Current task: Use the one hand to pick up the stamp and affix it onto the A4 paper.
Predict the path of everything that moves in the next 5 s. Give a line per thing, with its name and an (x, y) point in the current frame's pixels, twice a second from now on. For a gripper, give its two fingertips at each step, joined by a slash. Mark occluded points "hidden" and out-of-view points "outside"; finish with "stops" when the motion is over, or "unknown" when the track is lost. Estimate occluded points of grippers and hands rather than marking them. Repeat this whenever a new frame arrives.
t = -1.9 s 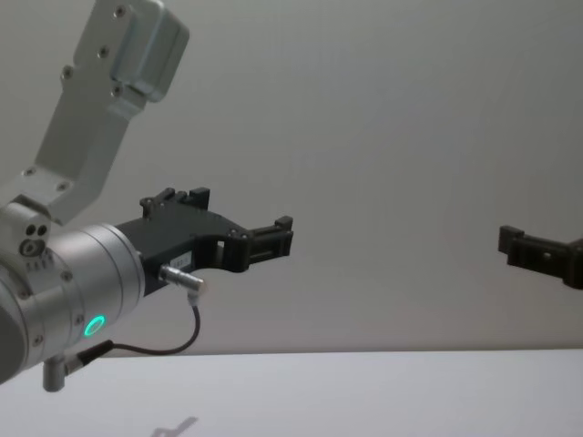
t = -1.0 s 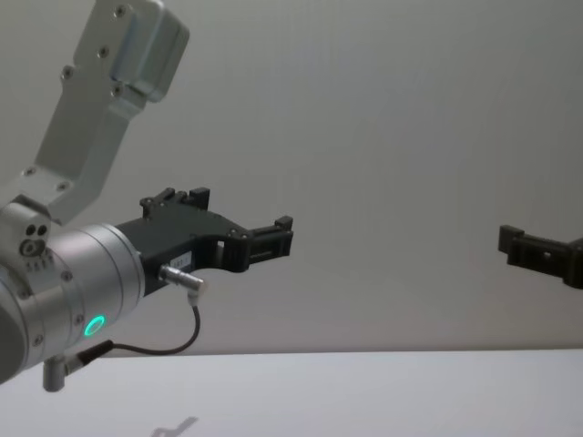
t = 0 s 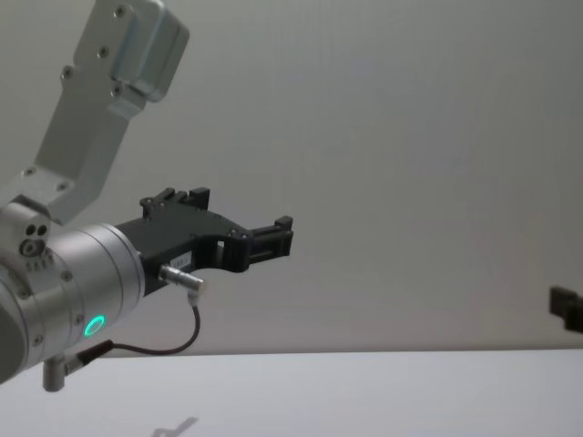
right gripper: (556, 300)/(581, 275) (581, 365)/(581, 340) outside outside outside outside outside outside outside outside outside

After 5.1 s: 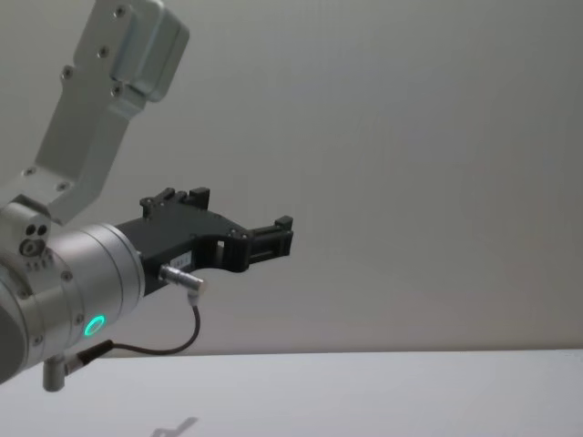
wooden block stamp: hidden hidden (567, 432) (531, 422) (478, 435) hidden hidden hidden hidden (524, 345) (558, 366)
right gripper: outside outside outside (516, 431)/(547, 418) (472, 435)/(501, 435) outside outside outside outside (509, 354)/(540, 342) (553, 379)/(566, 367)

